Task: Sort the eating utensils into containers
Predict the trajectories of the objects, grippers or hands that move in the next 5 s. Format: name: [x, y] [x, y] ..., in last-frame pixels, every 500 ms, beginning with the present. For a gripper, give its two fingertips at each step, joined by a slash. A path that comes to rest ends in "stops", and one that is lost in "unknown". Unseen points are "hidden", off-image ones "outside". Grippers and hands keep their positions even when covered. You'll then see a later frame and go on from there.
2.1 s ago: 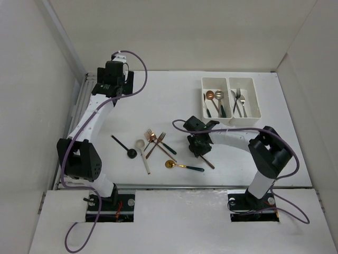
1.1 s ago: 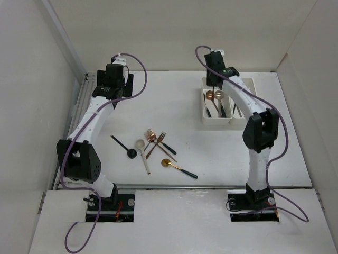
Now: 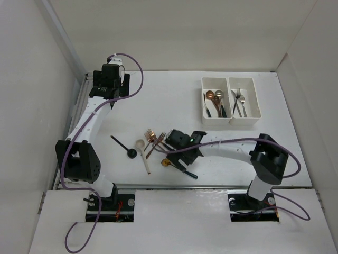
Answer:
gold spoon with green handle: [179, 168] [179, 169] [177, 170] [178, 108] [214, 101] [219, 103] stops
beige spoon: [143, 157] [143, 157] [143, 157] [143, 157] [143, 157] [143, 157] [144, 157] [145, 158] [145, 133] [145, 97] [148, 79]
left gripper: [97, 71]/[127, 74] [96, 71]/[127, 74] [97, 72]/[128, 74] [95, 73]/[126, 73] [109, 100]/[128, 90] [124, 136]/[141, 133] [130, 148]/[144, 146] [137, 154]/[145, 152] [140, 128]/[145, 128] [140, 91]/[145, 92] [146, 75]/[149, 76]
right gripper: [181, 170]/[191, 160] [180, 179]/[189, 170] [180, 175]/[184, 172] [182, 120]/[186, 118] [213, 102]/[217, 102] [214, 100]/[226, 100] [215, 98]/[229, 98] [216, 97]/[230, 97] [208, 97]/[221, 95] [196, 96]/[209, 93] [170, 97]/[182, 98]

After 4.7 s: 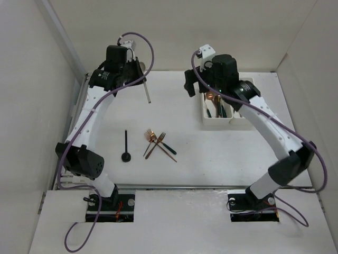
beige spoon: [145, 82] [151, 77] [157, 76] hidden [211, 106] stops
black spoon: [126, 146] [126, 146] [126, 146] [126, 146] [126, 146] [126, 146] [126, 146] hidden hidden hidden [143, 118]
left gripper: [140, 75]/[145, 77] [149, 74]/[153, 76] [148, 59]/[158, 76] [143, 76]/[147, 99] [130, 100]/[133, 125] [130, 124]/[126, 152] [138, 145]/[124, 172] [140, 149]/[126, 172] [138, 154]/[128, 169] [138, 144]/[133, 151] [144, 122]/[142, 127]
right gripper: [191, 96]/[203, 92] [154, 99]/[165, 102] [157, 90]/[163, 94] [200, 88]/[204, 89] [213, 97]/[225, 97] [212, 100]/[227, 100] [212, 103]/[229, 103] [212, 104]/[229, 103] [212, 104]/[229, 103] [212, 102]/[229, 102] [204, 99]/[220, 98]

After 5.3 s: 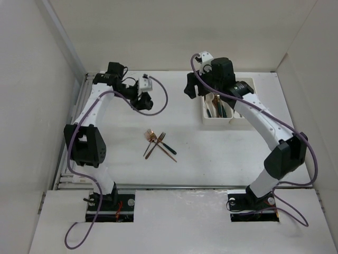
black spoon: [148, 103] [152, 84] [153, 78] [154, 78] [159, 74] [201, 74] [217, 104] stops
gold fork with green handle: [162, 142] [162, 142] [162, 142] [162, 142] [162, 142] [162, 142] [162, 142] [162, 142] [162, 142] [162, 141] [176, 117]
left gripper: [150, 102]/[149, 106] [154, 79]/[153, 83] [155, 66]/[154, 70] [155, 66]/[154, 70] [152, 64]/[150, 70] [140, 60]/[144, 81] [96, 67]/[128, 68] [80, 77]/[114, 70] [78, 81]/[112, 72] stops
right gripper: [190, 97]/[203, 95] [169, 99]/[178, 106] [159, 91]/[170, 99] [150, 85]/[159, 92] [156, 78]/[160, 82] [199, 78]/[203, 81] [206, 104]/[216, 104] [162, 116]/[172, 127] [162, 141]/[171, 145] [163, 144]/[168, 143] [176, 122]/[181, 120]

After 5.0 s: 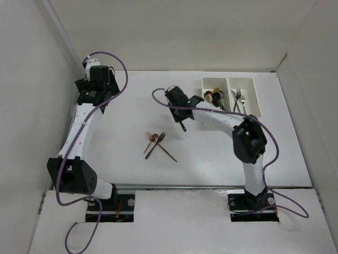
gold fork with green handle: [177, 116] [228, 94] [240, 98] [237, 103] stops
small copper spoon: [151, 143] [151, 143] [151, 143] [151, 143] [151, 143] [151, 143] [152, 121] [153, 89] [154, 77] [161, 80] [187, 85]
left gripper: [77, 81]/[111, 71] [77, 81]/[111, 71] [114, 113]/[137, 102] [150, 144]/[160, 132] [151, 144]/[160, 136] [151, 142]/[156, 138] [151, 120]/[154, 118] [151, 90]/[154, 89] [152, 81]/[155, 79] [155, 88]/[155, 77] [154, 94]/[150, 69]
right gripper: [177, 121]/[181, 119] [226, 97]/[231, 97] [237, 96]/[245, 96] [235, 97]/[246, 98] [237, 97]/[249, 98] [238, 96]/[251, 99] [221, 90]/[234, 96] [183, 90]/[196, 97] [151, 96]/[162, 102] [157, 91]/[163, 95] [185, 92]/[189, 94]

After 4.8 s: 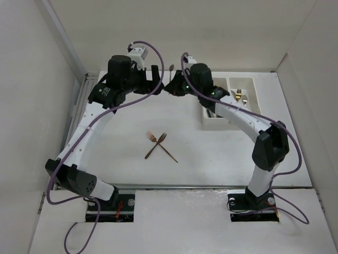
small copper spoon: [171, 78] [215, 97] [208, 104] [208, 104] [208, 104] [208, 104] [208, 104] [208, 104] [208, 104] [208, 104] hidden
copper fork: [162, 147] [162, 147] [162, 147] [162, 147] [164, 145] [170, 133] [232, 89] [242, 99] [242, 103] stops
dark brown fork: [156, 146] [156, 146] [156, 146] [156, 146] [156, 146] [156, 146] [156, 146] [156, 146] [157, 146] [154, 127] [150, 67]
left gripper: [160, 91]/[155, 66] [146, 99]/[143, 74] [141, 97]/[137, 73] [135, 97]/[129, 73] [132, 97]/[125, 73] [132, 104]/[129, 80] [151, 133]/[160, 115] [160, 147]/[172, 133] [155, 147]/[160, 143] [151, 129]/[155, 127] [148, 77]/[151, 74]
right gripper: [166, 88]/[170, 91] [217, 98]/[222, 99] [212, 92]/[228, 93] [151, 138]/[162, 148] [160, 146]/[165, 145] [167, 132]/[172, 130] [229, 89]/[233, 90] [239, 93]/[245, 93] [239, 88]/[251, 88] [223, 85]/[235, 85] [163, 96]/[173, 105]

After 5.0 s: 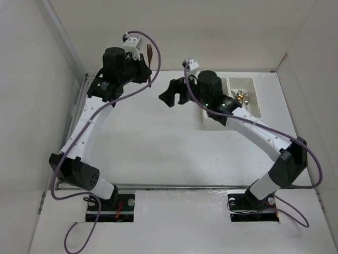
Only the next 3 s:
dark brown fork: [149, 65] [154, 74] [164, 73] [215, 90] [242, 101] stops
left gripper: [148, 75]/[151, 72] [152, 84]/[155, 80] [160, 83]/[150, 60] [147, 87]/[140, 63] [138, 89]/[132, 65] [127, 90]/[121, 66] [122, 92]/[115, 69]
right gripper: [161, 97]/[171, 106] [149, 91]/[159, 98] [160, 87]/[164, 91] [212, 93]/[217, 94] [243, 93]/[259, 97] [310, 78]/[320, 109] [330, 76]/[337, 117]

